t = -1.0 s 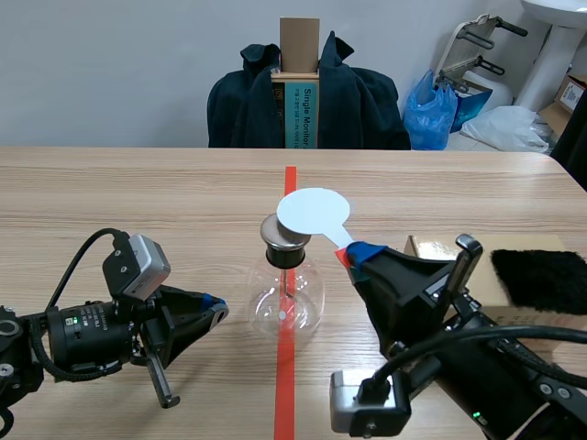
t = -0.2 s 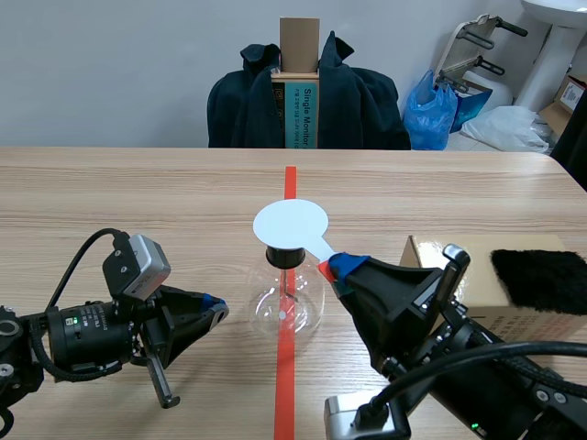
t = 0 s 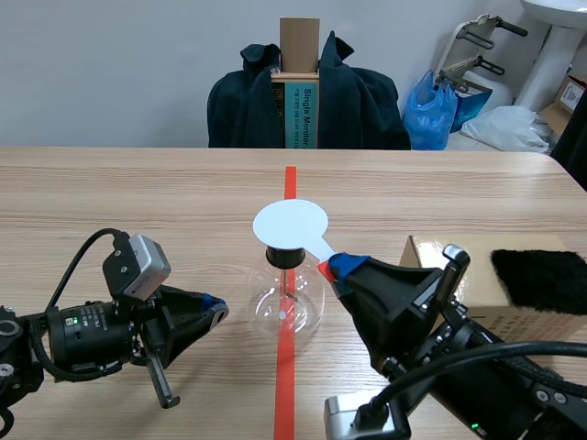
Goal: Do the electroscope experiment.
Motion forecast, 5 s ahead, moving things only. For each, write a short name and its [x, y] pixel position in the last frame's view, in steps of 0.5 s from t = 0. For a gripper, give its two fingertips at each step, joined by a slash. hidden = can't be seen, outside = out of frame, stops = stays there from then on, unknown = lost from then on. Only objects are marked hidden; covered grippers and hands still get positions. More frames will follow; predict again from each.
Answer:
white plastic paddle with red tape: [296, 230] [349, 204] [384, 194] [342, 208] [297, 228] [290, 233] [325, 218] [400, 204] [438, 232] [464, 271] [470, 280]
robot's left gripper: [223, 308]/[223, 308] [223, 308]/[223, 308] [223, 308]/[223, 308] [223, 308]/[223, 308] [223, 308]/[223, 308] [223, 308]/[223, 308] [223, 308]/[223, 308] [223, 309]/[223, 309] [204, 310]/[204, 310] [118, 270]/[164, 360] [82, 266]/[130, 362]
robot's right gripper: [335, 267]/[336, 266] [377, 241]/[377, 240] [408, 229]/[408, 228] [369, 244]/[370, 243] [335, 267]/[335, 266] [331, 270]/[331, 269] [352, 254]/[353, 253] [431, 240]/[432, 239] [486, 300]/[487, 299] [498, 316]/[499, 315] [495, 325]/[502, 311]

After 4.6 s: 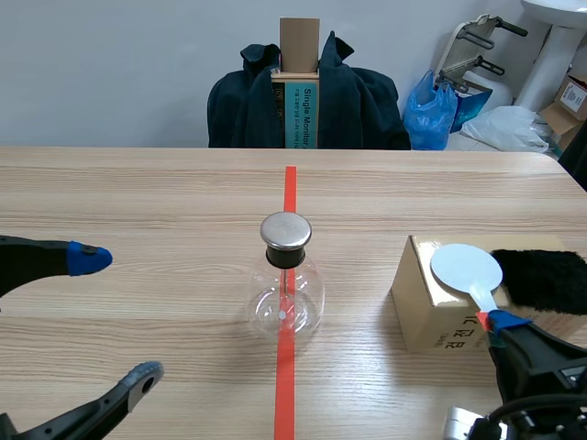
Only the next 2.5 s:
robot's left gripper: [105, 263]/[152, 357] [82, 265]/[130, 362] [86, 272]/[135, 367] [86, 276]/[135, 371] stops
robot's right gripper: [495, 319]/[496, 318] [495, 335]/[514, 298] [504, 392]/[580, 325] [562, 297]/outside [531, 153]/outside [468, 184]/[565, 107]

